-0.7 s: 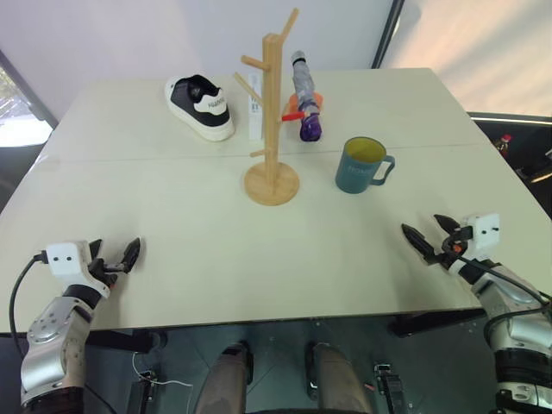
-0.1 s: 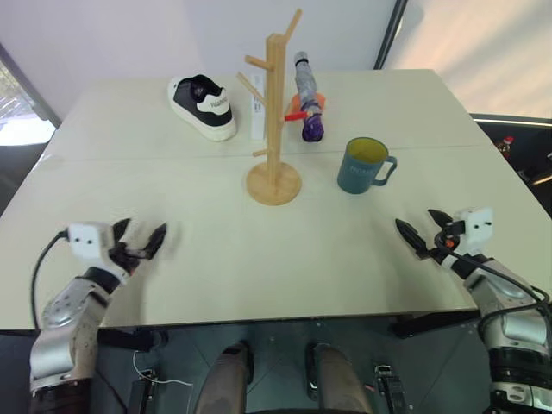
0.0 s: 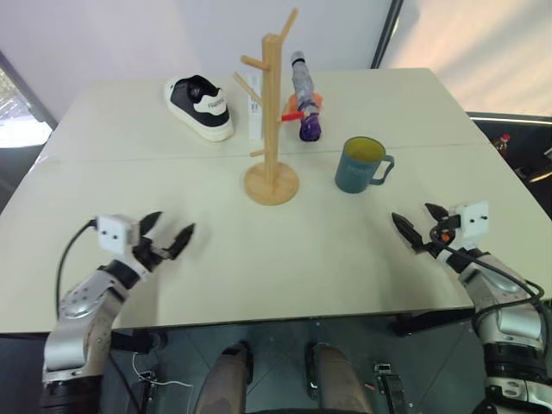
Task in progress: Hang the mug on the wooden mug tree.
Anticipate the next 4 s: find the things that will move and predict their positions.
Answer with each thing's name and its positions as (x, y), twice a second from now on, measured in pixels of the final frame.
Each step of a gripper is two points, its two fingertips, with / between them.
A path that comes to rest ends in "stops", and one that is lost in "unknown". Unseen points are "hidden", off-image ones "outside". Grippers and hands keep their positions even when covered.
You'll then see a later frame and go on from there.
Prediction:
teal mug with yellow-green interior: (362, 165) (362, 165) (360, 165) (354, 167) (332, 161) (301, 147) (289, 141) (277, 145) (278, 149)
left gripper: (162, 211)/(195, 223) (228, 209)/(256, 235) (265, 206)/(289, 240) (257, 202)/(282, 235) (234, 187)/(261, 218) (210, 167)/(237, 199) (213, 167)/(240, 200) (212, 165)/(240, 198) (176, 179)/(208, 196)
right gripper: (392, 213)/(424, 204) (380, 191)/(409, 187) (372, 176)/(394, 174) (369, 171)/(382, 167) (351, 150)/(356, 145) (319, 122)/(322, 116) (304, 117)/(306, 111) (290, 121)/(297, 105) (331, 140)/(348, 123)

